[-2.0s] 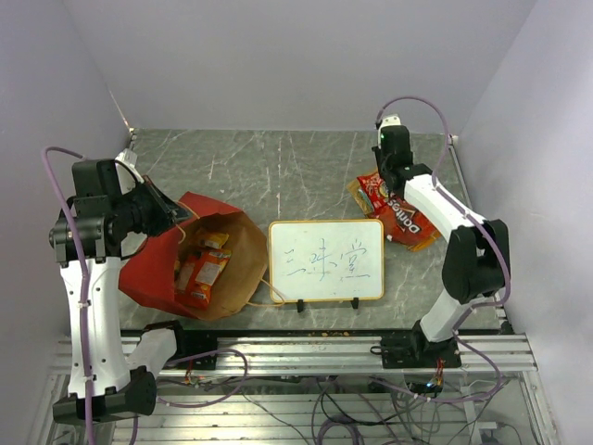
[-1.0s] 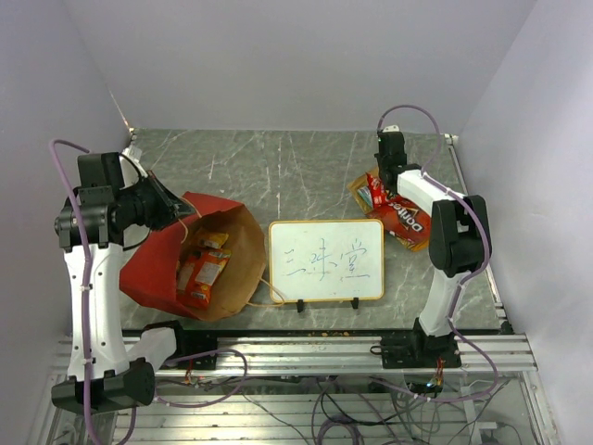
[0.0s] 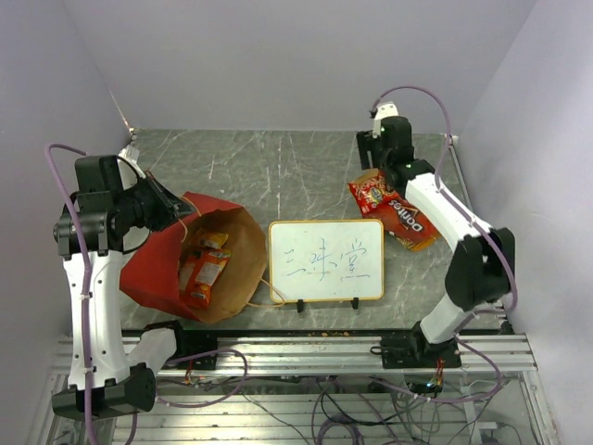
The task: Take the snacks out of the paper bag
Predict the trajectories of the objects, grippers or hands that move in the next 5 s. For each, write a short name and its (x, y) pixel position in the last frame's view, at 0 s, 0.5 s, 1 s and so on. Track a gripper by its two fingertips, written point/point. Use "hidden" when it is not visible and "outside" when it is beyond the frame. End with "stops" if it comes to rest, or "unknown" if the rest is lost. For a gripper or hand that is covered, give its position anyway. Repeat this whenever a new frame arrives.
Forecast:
small red snack packet: (372, 192) (346, 204) (339, 204) (339, 204) (339, 204) (339, 203) (335, 201) (347, 190) (384, 187) (389, 188) (390, 185)
robot's right gripper: (367, 155)/(393, 149) (296, 189)/(322, 172) (336, 167)/(365, 164) (334, 188)/(362, 180) (313, 204)/(330, 182) (323, 198)/(330, 186) (327, 186)/(327, 185) (356, 147)/(357, 146) (394, 158)/(395, 157) (394, 167)/(395, 167) (394, 164)/(395, 164)

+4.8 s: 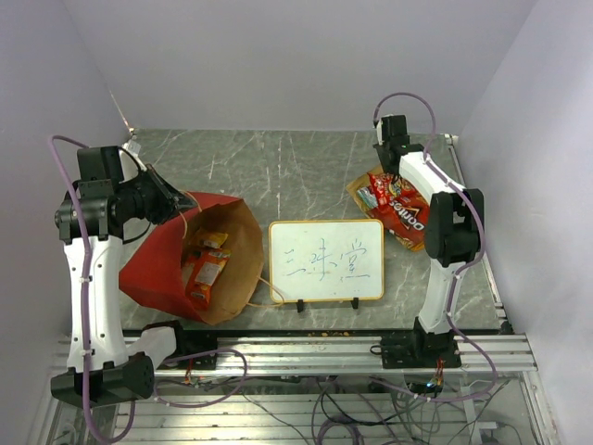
orange snack packet: (205, 277) (205, 277) (205, 277) (205, 277) (205, 277) (204, 277) (202, 278) (203, 269) (219, 254) (271, 167) (334, 175)
robot's right gripper: (395, 167)/(396, 167) (388, 165)/(402, 160) (355, 150)/(375, 143) (257, 250)/(256, 223) (223, 288)/(210, 267) (217, 286)/(205, 272) (209, 272)/(207, 269) (216, 256)/(216, 255) (233, 242)/(233, 240) (299, 161)/(300, 161) (365, 131)/(366, 131)

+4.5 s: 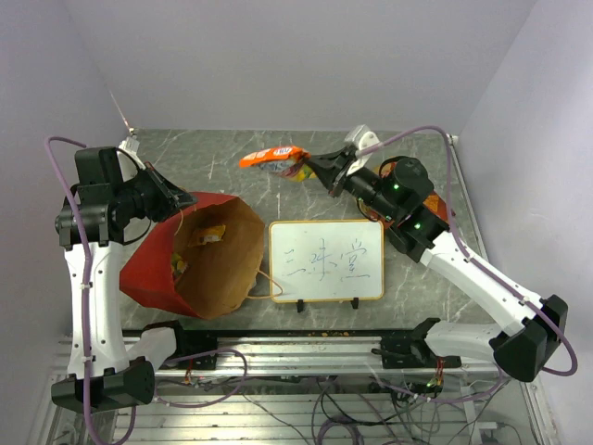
orange snack packet: (276, 161) (340, 177) (403, 192) (426, 209) (416, 210) (410, 206) (403, 203) stops
robot's left gripper: (197, 198)/(197, 198) (197, 199)/(197, 199) (199, 200)/(199, 200) (199, 202)/(199, 202) (198, 205)/(198, 205) (199, 210)/(199, 210) (199, 210)/(199, 210) (199, 213)/(199, 213) (199, 215)/(199, 215) (199, 216)/(199, 216) (200, 221)/(200, 221)
robot's right gripper: (304, 157)/(305, 156) (372, 132)/(373, 132) (444, 167)/(445, 167) (441, 194)/(442, 194) (423, 189)/(424, 189) (404, 184)/(416, 194) (400, 175)/(428, 193) (320, 173)/(351, 165) (239, 269)/(239, 233) (213, 262)/(209, 236) (216, 251)/(212, 232)

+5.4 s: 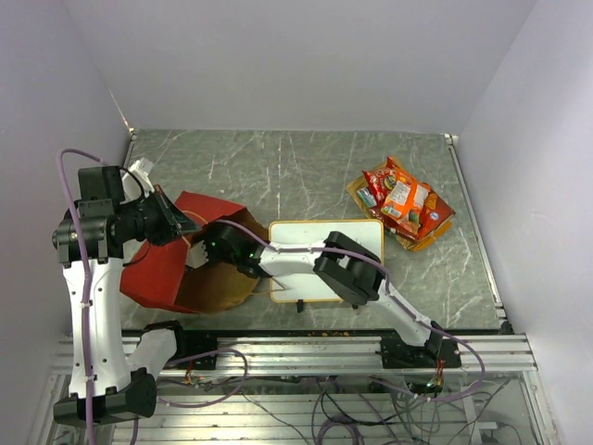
yellow snack packet: hidden hidden hidden (272, 204) (365, 173) hidden hidden hidden hidden hidden (397, 199)
robot's left gripper: (200, 226)/(200, 226) (200, 224)/(200, 224) (194, 230)/(194, 230) (184, 226)/(184, 226) (184, 218)/(184, 218) (187, 218)/(187, 218) stops
robot's right gripper: (212, 237)/(210, 229) (216, 244)/(216, 243) (231, 240)/(231, 238) (289, 200)/(289, 199) (388, 185)/(389, 185) (413, 190)/(414, 190) (403, 200)/(404, 200) (391, 199)/(410, 202) (382, 192)/(411, 193) (288, 197)/(309, 174) (240, 214)/(251, 188)

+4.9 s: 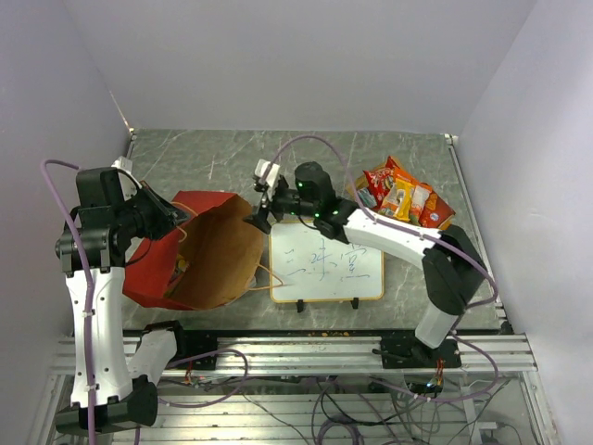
red paper bag: (197, 253) (204, 240) (220, 209) (206, 241) (206, 246) (206, 249) stops
Fox's candy packet: (171, 266) (181, 253) (203, 218) (181, 244) (184, 246) (186, 246) (188, 247) (188, 247) hidden hidden hidden
robot's left gripper: (190, 214)/(190, 214) (188, 196)/(188, 196) (181, 144)/(181, 144) (191, 195)/(191, 195) (200, 193)/(200, 193) (200, 187)/(200, 187) (202, 188)/(202, 188) (204, 193)/(204, 193) (204, 194)/(204, 194) (205, 200)/(205, 200) (205, 200)/(205, 200)
robot's right gripper: (243, 218)/(254, 190) (247, 179)/(248, 178) (256, 176)/(257, 175) (265, 199)/(275, 190) (248, 207)/(270, 181) (211, 265)/(225, 238) (197, 270)/(213, 245) (194, 275)/(211, 249) (181, 272)/(198, 244) (182, 263)/(191, 248) (184, 255)/(186, 252)

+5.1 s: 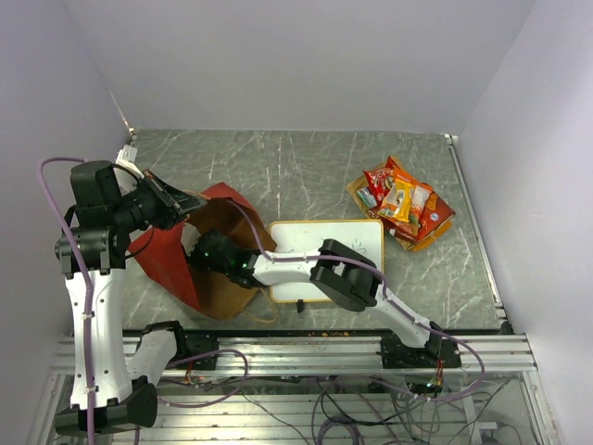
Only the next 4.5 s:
robot's right gripper: (184, 254)/(185, 252) (187, 253)/(187, 252) (193, 242)/(194, 241) (198, 244)/(199, 243) (198, 257)/(207, 242) (194, 273)/(211, 246) (182, 283)/(194, 254) (176, 273)/(186, 251) (180, 253)/(180, 252) (193, 244)/(194, 243)

